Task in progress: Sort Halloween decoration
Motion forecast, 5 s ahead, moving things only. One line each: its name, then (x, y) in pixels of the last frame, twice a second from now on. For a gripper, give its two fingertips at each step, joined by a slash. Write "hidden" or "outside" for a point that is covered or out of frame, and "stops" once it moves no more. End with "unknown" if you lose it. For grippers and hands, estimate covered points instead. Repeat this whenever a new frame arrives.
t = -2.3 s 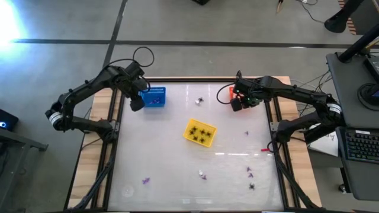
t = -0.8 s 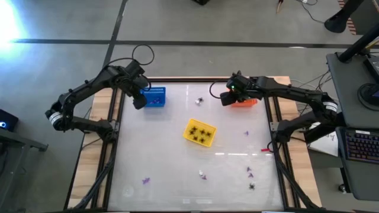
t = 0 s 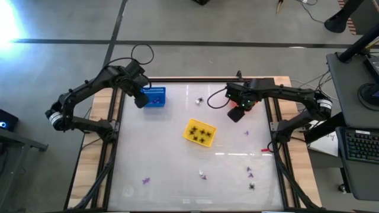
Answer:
robot's right gripper: (238, 114)/(242, 110) (245, 127)/(249, 122) (244, 133)/(250, 130) (245, 133)/(250, 131) (245, 134)/(249, 133) (247, 134)/(247, 134) (244, 132)/(244, 132) (231, 121)/(231, 121) (211, 109)/(211, 109) (194, 104)/(194, 104) (179, 98)/(179, 98)

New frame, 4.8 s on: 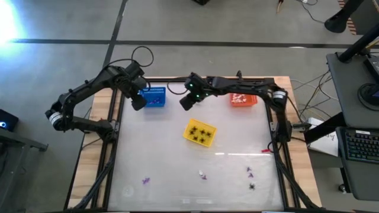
robot's right gripper: (187, 100)/(187, 100) (170, 97)/(170, 97) (164, 97)/(164, 97) (161, 97)/(161, 97) (160, 99)/(161, 99) (161, 100)/(161, 100) (160, 101)/(161, 100) (171, 103)/(173, 101) (188, 98)/(191, 95) (198, 97)/(201, 94) (201, 99)/(204, 96)

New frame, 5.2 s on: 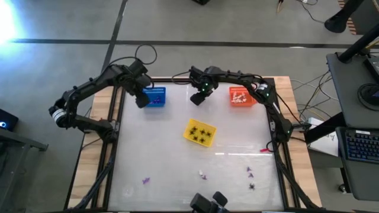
robot's left gripper: (142, 94)/(145, 99) (143, 93)/(146, 98) (142, 94)/(145, 99) (142, 94)/(145, 99) (142, 94)/(144, 99) (142, 94)/(144, 99) (142, 94)/(144, 100) (142, 94)/(144, 100) (146, 99)/(148, 104) (151, 111)/(152, 117) (156, 119)/(156, 126)
robot's right gripper: (200, 100)/(203, 98) (200, 101)/(203, 99) (202, 99)/(202, 99) (208, 100)/(208, 100) (203, 117)/(204, 117) (199, 128)/(199, 128) (200, 133)/(200, 133) (197, 132)/(199, 131) (196, 128)/(199, 124) (208, 106)/(212, 102) (215, 98)/(220, 94)

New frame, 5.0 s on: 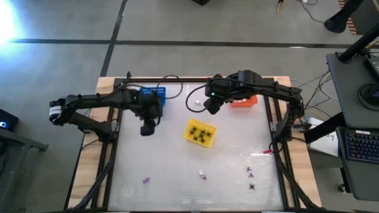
robot's left gripper: (156, 119)/(156, 126) (172, 123)/(172, 130) (184, 126)/(182, 133) (191, 138)/(187, 145) (190, 156)/(185, 162) (198, 165)/(193, 170) (201, 169)/(195, 174) (204, 171)/(198, 176) (203, 171)/(201, 173) (197, 169)/(197, 169) (198, 151)/(198, 151)
robot's right gripper: (215, 98)/(220, 94) (222, 96)/(226, 92) (224, 95)/(228, 91) (225, 93)/(229, 89) (237, 79)/(241, 75) (236, 80)/(241, 75) (236, 81)/(240, 77) stops

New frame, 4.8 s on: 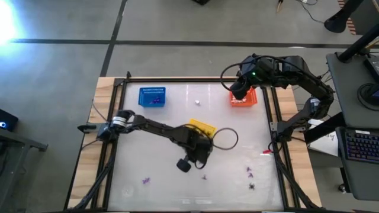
small white ghost: hidden hidden hidden (194, 93) (197, 90) (199, 87) (199, 84) (200, 80) stops
robot's left gripper: (197, 161)/(197, 161) (196, 136)/(196, 136) (192, 111)/(192, 111) (192, 94)/(192, 94) (193, 89)/(193, 89) (195, 87)/(195, 87) (198, 81)/(198, 81) stops
robot's right gripper: (235, 82)/(240, 78) (235, 84)/(239, 80) (233, 90)/(237, 86) (220, 95)/(224, 92) (204, 94)/(208, 92) (202, 86)/(205, 85) (200, 83)/(203, 83) stops

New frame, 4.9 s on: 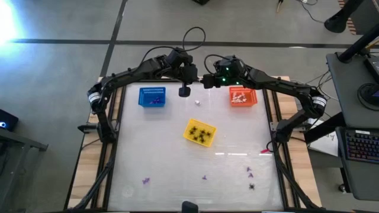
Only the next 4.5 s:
small white ghost: (200, 79) (202, 81) (203, 82) hidden hidden hidden hidden hidden hidden (240, 97)
robot's left gripper: (199, 80)/(199, 80) (198, 80)/(198, 83) (195, 75)/(195, 81) (186, 74)/(186, 80) (183, 75)/(184, 81) (183, 75)/(184, 81) (171, 82)/(172, 87) (167, 92)/(168, 97) (168, 100)/(169, 106) (166, 109)/(166, 115)
robot's right gripper: (202, 81)/(202, 81) (202, 81)/(202, 81) (210, 86)/(211, 86) (233, 95)/(233, 95) (242, 98)/(242, 98) (243, 98)/(245, 97) (241, 94)/(246, 92) (245, 103)/(249, 100) (243, 112)/(248, 110) (238, 130)/(243, 127)

